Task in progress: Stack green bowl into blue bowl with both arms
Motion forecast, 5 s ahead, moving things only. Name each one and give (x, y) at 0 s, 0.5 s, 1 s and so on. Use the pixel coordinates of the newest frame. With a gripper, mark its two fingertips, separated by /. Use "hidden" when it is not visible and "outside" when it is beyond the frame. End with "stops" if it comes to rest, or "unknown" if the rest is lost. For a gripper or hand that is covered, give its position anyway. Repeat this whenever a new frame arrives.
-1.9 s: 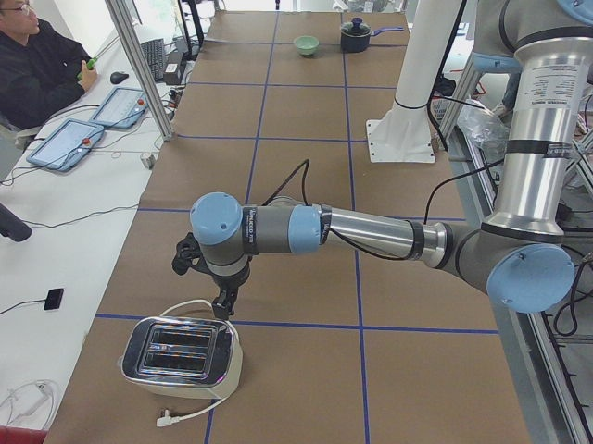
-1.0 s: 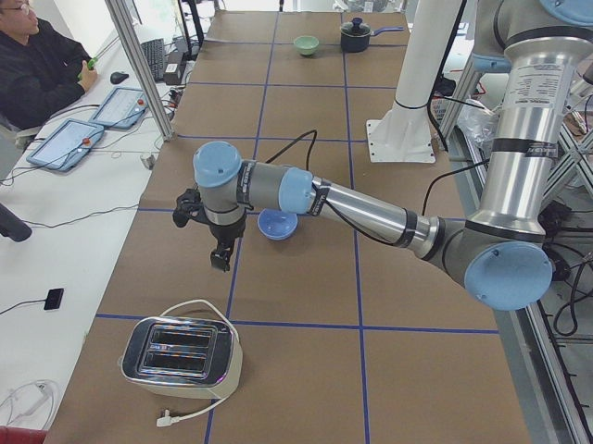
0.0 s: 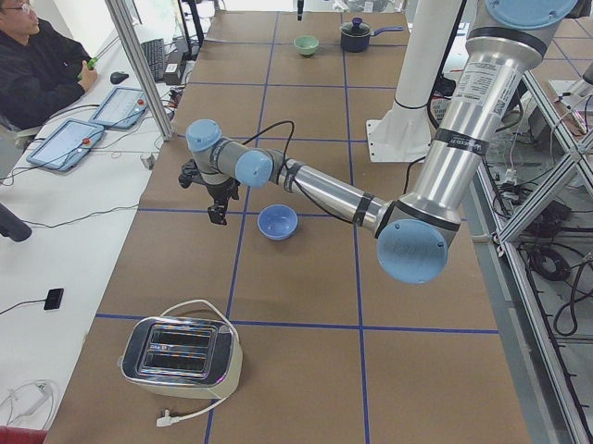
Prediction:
blue bowl: (277, 223) (277, 223) (277, 223) (277, 223) (277, 223) (277, 223) (277, 221) hidden hidden (271, 166) (270, 162)
robot's left gripper: (224, 223)/(236, 201) (228, 238)/(239, 216) (245, 245)/(254, 224) (257, 248)/(266, 226) (266, 248)/(275, 227) (268, 247)/(275, 229) (271, 237)/(274, 230) (274, 231)/(274, 230) (274, 205)/(275, 204) (270, 183)/(270, 182) (268, 178)/(268, 177)
robot's right gripper: (298, 19)/(298, 12) (301, 27)/(301, 19) (303, 28)/(302, 20) (303, 28)/(303, 20) (304, 29)/(303, 21) (305, 31)/(305, 24) (305, 31)/(305, 24) (306, 32)/(305, 25) (306, 35)/(305, 28) (304, 39)/(303, 32) (304, 39)/(304, 37)

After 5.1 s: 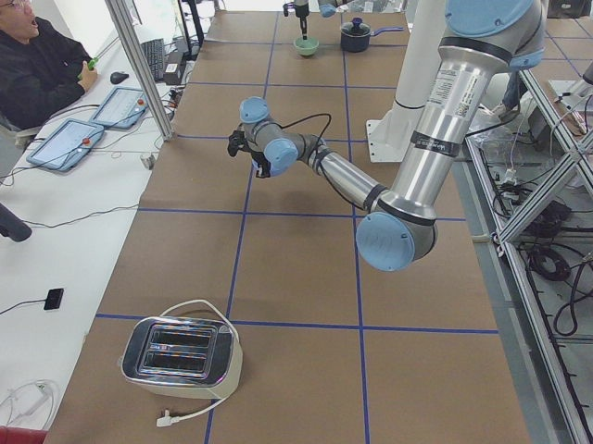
blue bowl: (270, 161) (276, 152) (283, 142) (289, 135) (293, 131) stops
green bowl: (306, 45) (293, 44) (281, 42) (270, 41) (264, 43) (263, 48) (261, 53) (268, 68) (281, 89) (293, 109) (297, 119)
robot's left gripper: (267, 176)/(268, 175) (271, 163)/(271, 163) (280, 155)/(280, 154) (289, 146)/(289, 145) (293, 142)/(293, 142) (294, 142)/(294, 141) (285, 145)/(288, 129) (257, 170)/(264, 149) (243, 221)/(255, 197) (246, 252)/(259, 226) (249, 261)/(263, 234)
robot's right gripper: (304, 39)/(304, 37) (294, 39)/(294, 39) (282, 37)/(282, 37) (270, 33)/(271, 33) (265, 34)/(265, 34) (264, 34)/(264, 34) (261, 40)/(262, 39) (273, 67)/(273, 66) (288, 90)/(289, 90) (298, 105)/(298, 105) (299, 111)/(299, 111)

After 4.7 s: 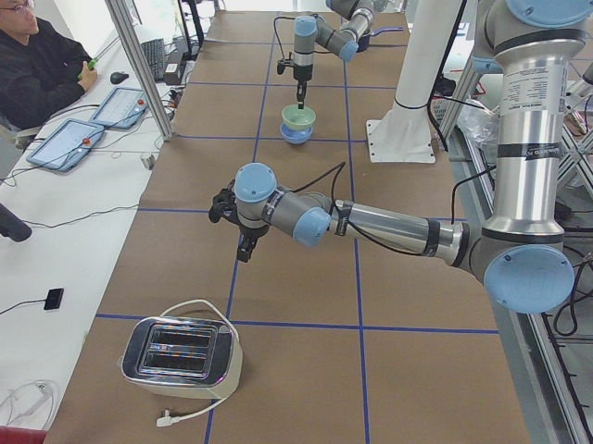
robot's left gripper: (247, 256)/(260, 229) (250, 262)/(263, 235) (250, 263)/(263, 236) (250, 263)/(264, 236) (251, 264)/(264, 237) (251, 264)/(264, 237) (251, 264)/(264, 237) (251, 264)/(264, 237) (250, 263)/(264, 236) (247, 266)/(261, 239) (244, 285)/(258, 256)
robot's right gripper: (299, 109)/(300, 108) (299, 112)/(299, 112) (296, 112)/(297, 112) (294, 115)/(294, 114) (293, 116)/(293, 115) (294, 115)/(294, 115) (294, 116)/(295, 115) (295, 117)/(296, 112) (279, 101)/(282, 93) (256, 55)/(257, 49) (258, 25)/(257, 17)

